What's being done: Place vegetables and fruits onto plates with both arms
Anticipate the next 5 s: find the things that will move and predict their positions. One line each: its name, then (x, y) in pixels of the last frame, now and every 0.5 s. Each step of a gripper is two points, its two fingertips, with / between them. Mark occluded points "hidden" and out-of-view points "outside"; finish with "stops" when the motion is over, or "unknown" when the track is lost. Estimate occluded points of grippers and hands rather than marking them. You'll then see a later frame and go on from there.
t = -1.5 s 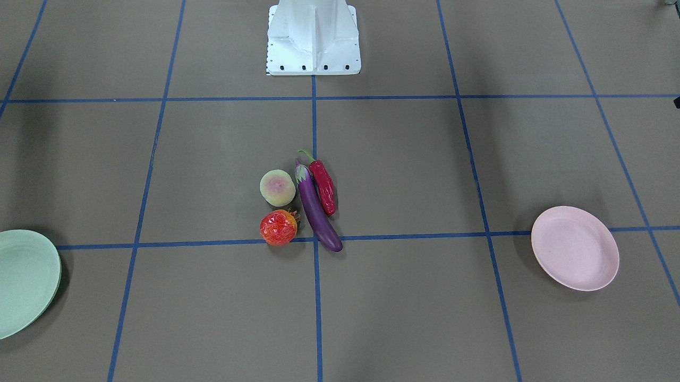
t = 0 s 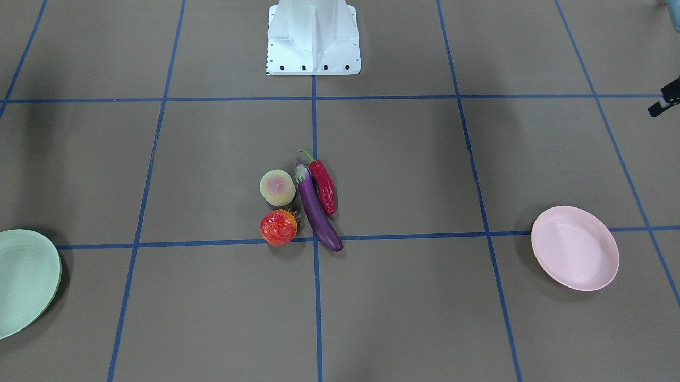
robot's left gripper: (679, 121)/(648, 116) (596, 134)/(565, 132) (497, 138)/(463, 141) (423, 148)/(387, 155) (402, 149)/(367, 156) (401, 149)/(365, 156) stops
robot's right gripper: outside (5, 149)/outside (99, 171)/(58, 173) (188, 197)/(148, 193) (245, 235)/(212, 221) (269, 249)/(244, 228) (278, 246)/(255, 224) (279, 242)/(256, 220) (281, 241)/(258, 219) (286, 239)/(263, 218) (289, 238)/(267, 217)

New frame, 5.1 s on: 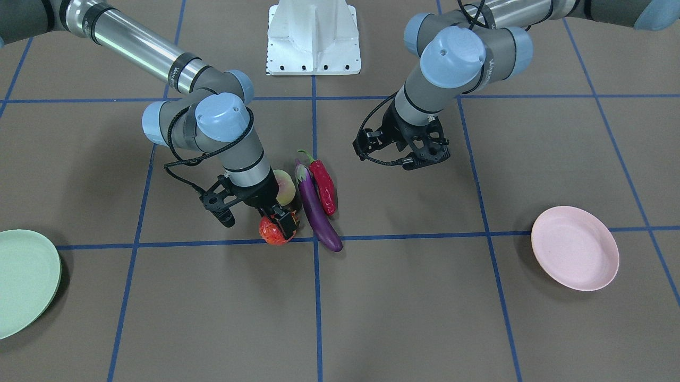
red pomegranate: (279, 227) (259, 234) (238, 240) (216, 246) (191, 251) (166, 255) (127, 261) (78, 269) (49, 267) (22, 265) (0, 263)
red chili pepper: (322, 185) (322, 185) (322, 185) (322, 185) (322, 185) (322, 185) (322, 185) (322, 185) (339, 195) (358, 206) (389, 219)
robot's left gripper: (396, 149)/(361, 156) (383, 149)/(348, 155) (361, 166)/(327, 172) (347, 175)/(317, 182) (343, 176)/(315, 183) (337, 176)/(316, 181) (336, 176)/(317, 181) (333, 176)/(315, 180) (327, 177)/(316, 180) (337, 190)/(325, 193) (393, 207)/(381, 211)
robot's right gripper: (289, 237)/(268, 218) (286, 240)/(267, 222) (257, 257)/(239, 235) (230, 257)/(211, 236) (224, 254)/(206, 233) (196, 261)/(177, 240) (122, 277)/(102, 257) (86, 281)/(65, 262) (53, 286)/(30, 269) (18, 281)/outside (10, 270)/outside

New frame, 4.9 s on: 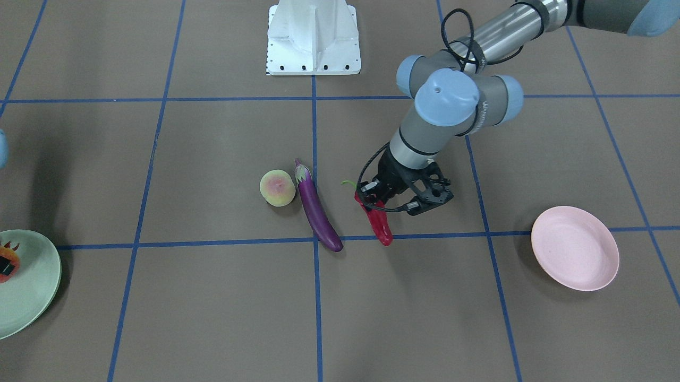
pale peach: (277, 188) (277, 188) (277, 188) (277, 188) (277, 188) (277, 188) (277, 188) (277, 188) (277, 188) (265, 192) (211, 213)
red chili pepper: (373, 215) (449, 230) (525, 245) (601, 260) stops
robot's left gripper: (377, 204)/(365, 208) (462, 221)/(451, 224) (567, 239)/(554, 242) (618, 249)/(603, 253) (597, 246)/(563, 257) (490, 222)/(459, 237) (416, 203)/(386, 219) (404, 199)/(373, 214) (401, 197)/(370, 213) (384, 190)/(353, 206) (363, 188)/(331, 203)
robot's right gripper: (11, 272)/outside (17, 264)/outside (88, 237)/(54, 229) (165, 208)/(134, 199) (217, 196)/(189, 184) (254, 189)/(231, 173) (273, 185)/(251, 169) (283, 188)/(263, 172) (287, 191)/(266, 174) (287, 194)/(270, 179) (256, 209)/(240, 192)

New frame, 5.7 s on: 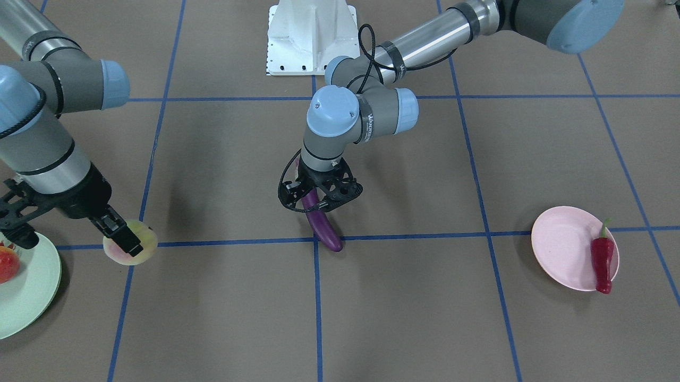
pale peach: (130, 243) (91, 256) (53, 269) (15, 282) (16, 279) (19, 275) stops
purple eggplant: (317, 208) (315, 211) (312, 215) (310, 218) (385, 226) (462, 234) (525, 240) (544, 239) (563, 238) stops
robot's left gripper: (323, 191)/(292, 205) (320, 193)/(291, 206) (305, 201)/(292, 206) (305, 205)/(291, 211) (340, 213)/(328, 219) (466, 222)/(454, 227) (552, 219)/(539, 221) (578, 220)/(555, 224) (611, 222)/(571, 227) (649, 212)/(607, 213) (675, 192)/(633, 189)
robot's right gripper: (138, 252)/(117, 231) (66, 273)/(41, 251) (19, 289)/outside (18, 295)/outside (18, 296)/outside (27, 294)/outside (42, 286)/(8, 263) (51, 281)/(18, 257) (48, 263)/(13, 239) outside outside

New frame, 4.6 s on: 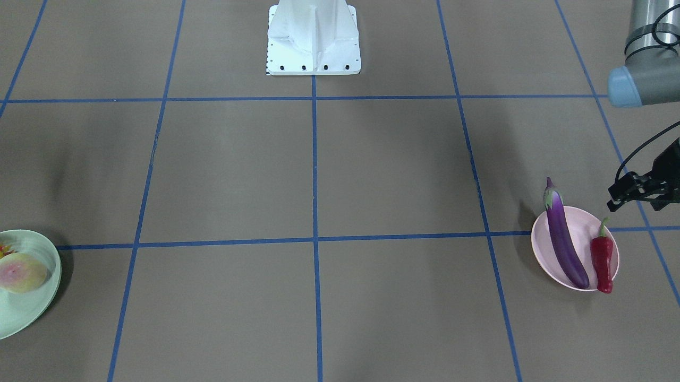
robot's left gripper: (652, 209)/(610, 209) (677, 190)/(636, 187) outside/(649, 163) outside/(646, 133) outside/(653, 120) outside/(657, 119) outside/(657, 119) outside/(655, 120) outside/(655, 116) outside/(655, 112) outside/(657, 118)

